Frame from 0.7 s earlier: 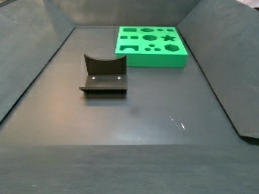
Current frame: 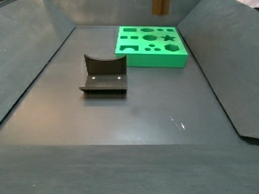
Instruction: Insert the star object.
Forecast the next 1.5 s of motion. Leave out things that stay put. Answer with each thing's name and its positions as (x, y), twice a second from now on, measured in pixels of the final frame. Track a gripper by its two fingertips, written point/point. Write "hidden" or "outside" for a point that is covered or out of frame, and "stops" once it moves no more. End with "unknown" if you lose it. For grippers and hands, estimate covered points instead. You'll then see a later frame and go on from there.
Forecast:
brown star-shaped peg: (161, 2) (166, 16) (172, 23) (170, 25)
robot gripper: outside (162, 4)/(175, 6) (167, 8)/(181, 10) (166, 10)/(179, 14)

